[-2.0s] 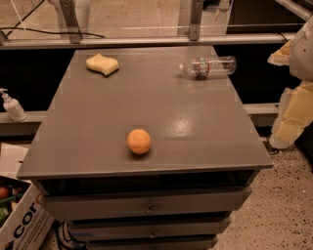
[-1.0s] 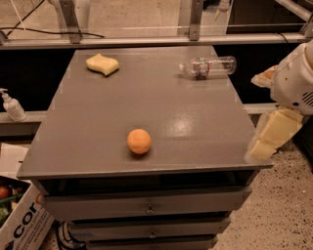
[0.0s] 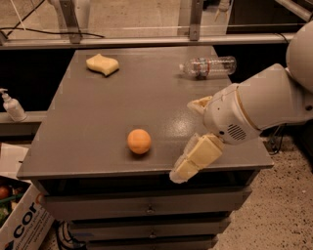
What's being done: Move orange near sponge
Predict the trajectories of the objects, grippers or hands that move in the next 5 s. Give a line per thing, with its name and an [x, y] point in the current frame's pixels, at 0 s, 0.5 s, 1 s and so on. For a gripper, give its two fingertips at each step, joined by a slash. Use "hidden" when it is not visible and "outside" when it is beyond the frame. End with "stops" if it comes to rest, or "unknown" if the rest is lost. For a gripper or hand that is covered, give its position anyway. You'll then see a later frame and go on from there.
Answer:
orange: [139, 142] [139, 142] [139, 142] [139, 142] [139, 142] [139, 140] [137, 133] [130, 108] [125, 97] [121, 89] [116, 75]
robot gripper: [175, 178]/[189, 105] [168, 176]/[183, 106] [162, 173]/[176, 106] [152, 171]/[168, 107] [136, 169]/[153, 112] [125, 161]/[140, 117] [122, 144]/[129, 121] [115, 116]/[123, 98] [111, 104]/[118, 88] [107, 96]/[114, 80] [104, 81]/[111, 66]

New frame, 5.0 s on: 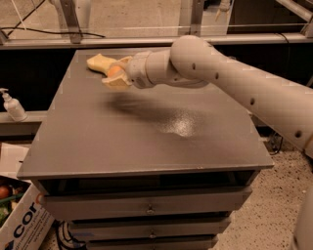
orange: [116, 75] [118, 72] [119, 68] stops
robot gripper: [104, 81]/[111, 66] [106, 78]/[113, 63] [108, 74]/[115, 60] [109, 72]/[116, 58] [109, 72]/[116, 58] [108, 73]/[118, 57] [106, 77]/[125, 53] [104, 80]/[129, 49] [103, 83]/[130, 48] stops

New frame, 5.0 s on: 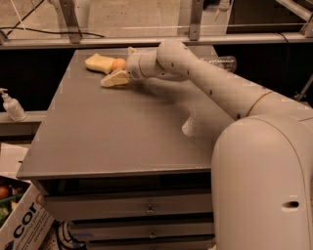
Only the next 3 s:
robot gripper: [103, 83]/[130, 48] [102, 77]/[129, 40] [102, 61]/[133, 21] [111, 57]/[144, 18] [124, 62]/[158, 23] [136, 73]/[169, 33] [148, 83]/[179, 43]

